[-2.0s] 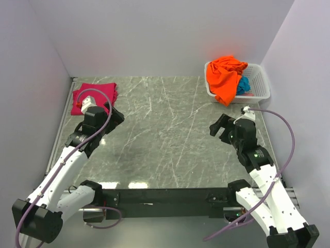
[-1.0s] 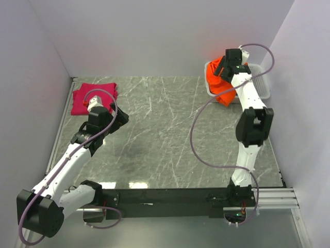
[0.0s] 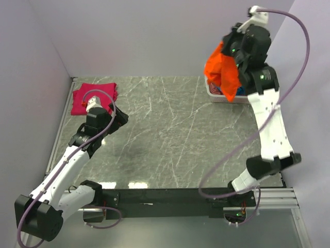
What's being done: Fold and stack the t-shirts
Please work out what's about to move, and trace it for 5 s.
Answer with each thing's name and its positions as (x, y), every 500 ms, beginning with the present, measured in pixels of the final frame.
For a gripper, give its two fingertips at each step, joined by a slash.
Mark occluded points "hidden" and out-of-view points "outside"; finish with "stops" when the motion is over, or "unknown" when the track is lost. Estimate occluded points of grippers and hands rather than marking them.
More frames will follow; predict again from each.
orange t-shirt: (225, 68) (161, 105) (168, 132) (168, 133) (169, 133) (168, 133) (167, 130) (169, 117) (172, 100) (178, 75) (161, 102)
robot's left gripper: (113, 125)/(127, 116) (109, 128)/(123, 118) (114, 137)/(128, 127) (129, 134)/(142, 127) (143, 125)/(143, 125) (137, 119)/(137, 119) (134, 113)/(134, 113) (110, 79)/(110, 79) (89, 63)/(89, 63) (103, 40)/(103, 40) (86, 77)/(86, 77)
robot's right gripper: (223, 38)/(223, 38) (187, 73)/(187, 73) (200, 132)/(212, 133) (194, 132)/(205, 134) (197, 134)/(209, 137) (199, 135)/(208, 138) (201, 131)/(201, 131) (214, 94)/(214, 94) (230, 86)/(230, 86) (213, 59)/(213, 59) (203, 101)/(203, 101)

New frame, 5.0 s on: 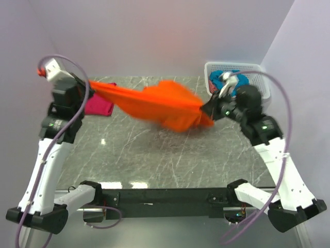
orange t-shirt: (160, 104) (144, 145) (144, 145) (148, 145) (166, 143) (167, 134) (157, 134) stops
robot's left gripper: (88, 82)/(88, 82) (84, 119)/(98, 107) (97, 131)/(110, 118) (117, 143)/(131, 134) (134, 134)/(149, 128) (144, 117)/(159, 113) (120, 133)/(136, 124) (110, 165)/(124, 153) (123, 166)/(127, 162) (125, 162)/(125, 162) (124, 162)/(124, 161)
robot's right gripper: (201, 107)/(201, 107) (189, 127)/(199, 127) (195, 137)/(206, 138) (208, 144)/(208, 144) (229, 142)/(229, 142) (221, 126)/(221, 126) (147, 126)/(154, 126) (174, 128)/(184, 129) (194, 139)/(202, 142) (195, 146)/(203, 148) (187, 147)/(194, 148)

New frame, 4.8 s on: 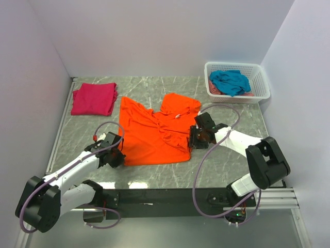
orange t-shirt: (157, 133) (157, 133) (159, 132) (166, 119) (172, 94) (178, 115) (168, 143) (163, 150) (160, 154) (161, 151) (163, 146)
robot's left gripper: (124, 162)/(124, 162) (123, 162)/(123, 162) (119, 154)/(119, 154) (114, 125)/(114, 125) (88, 69)/(88, 69) (56, 59)/(56, 59) (110, 81)/(111, 81) (109, 109)/(123, 100) (112, 124)/(125, 115) (114, 127)/(128, 118) (118, 117)/(131, 109)
robot's right gripper: (188, 146)/(196, 147) (188, 149)/(188, 149) (211, 141)/(211, 141) (223, 119)/(223, 119) (268, 70)/(268, 70) (327, 89)/(327, 89) (242, 78)/(242, 78) (198, 104)/(212, 104) (192, 132)/(205, 133) (194, 128)/(207, 130) (198, 117)/(211, 119)

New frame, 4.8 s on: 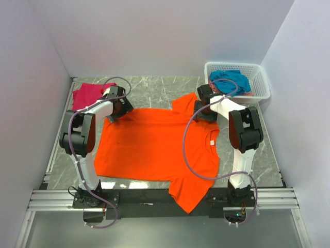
orange t-shirt: (163, 148) (164, 144) (165, 142) (165, 142) (165, 142) (165, 142) (165, 142) (165, 143) (166, 145) (165, 145) (165, 141)
robot's left gripper: (117, 120)/(130, 111) (119, 116)/(132, 107) (106, 134)/(118, 121) (96, 171)/(104, 154) (100, 168)/(101, 166) (102, 164)/(102, 164) (103, 164)/(103, 164) (101, 166)/(101, 166) (101, 166)/(101, 166) (100, 164)/(100, 164) (101, 155)/(101, 155)
robot's right gripper: (197, 121)/(210, 123) (199, 115)/(211, 116) (196, 116)/(210, 118) (193, 125)/(208, 127) (192, 124)/(206, 126) (177, 151)/(191, 147) (182, 199)/(191, 189) (188, 198)/(190, 197) (192, 205)/(192, 205) (196, 192)/(196, 192) (198, 163)/(198, 163)

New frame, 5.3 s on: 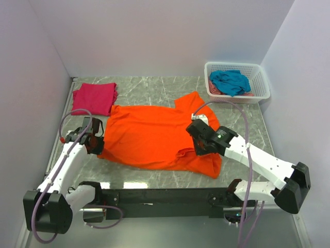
orange t-shirt: (165, 138) (164, 134) (163, 132) (163, 131) (163, 131) (164, 132) (166, 137) (165, 144) stops
robot's left gripper: (102, 148)/(102, 148) (105, 138)/(105, 138) (105, 132)/(106, 130) (101, 134)/(109, 119) (107, 145)/(117, 130) (108, 147)/(118, 133) (106, 164)/(116, 148) (102, 165)/(112, 149) (105, 126)/(115, 113) (112, 122)/(118, 116) (112, 121)/(113, 121)
robot's right gripper: (199, 151)/(199, 151) (203, 136)/(203, 136) (200, 124)/(200, 124) (195, 121)/(208, 118) (188, 148)/(201, 150) (198, 149)/(210, 154) (201, 154)/(213, 162) (207, 154)/(220, 163) (210, 134)/(224, 140) (213, 136)/(227, 142) (214, 137)/(229, 143)

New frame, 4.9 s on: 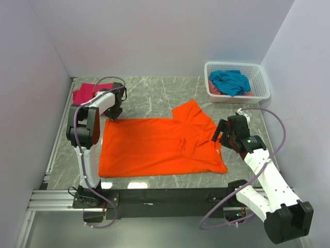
orange t-shirt: (165, 144) (165, 144) (165, 144) (165, 144) (165, 145) (164, 145) (163, 147) (161, 152) (161, 152) (161, 153) (161, 155)
robot's left gripper: (112, 121)/(115, 118) (112, 122)/(112, 122) (114, 123)/(114, 123) (115, 123)/(115, 123) (115, 123)/(115, 123) (114, 122)/(114, 122) (113, 128)/(113, 128) (110, 137)/(110, 137) (107, 131)/(107, 131) (106, 132)/(106, 132) (105, 141)/(105, 141)
robot's right gripper: (214, 137)/(229, 143) (206, 125)/(221, 130) (186, 99)/(200, 100) (180, 105)/(192, 105) (187, 106)/(187, 106) (190, 108)/(190, 108) (194, 113)/(194, 113) (199, 123)/(199, 123) (201, 128)/(201, 128) (200, 131)/(200, 131) (200, 145)/(200, 145)

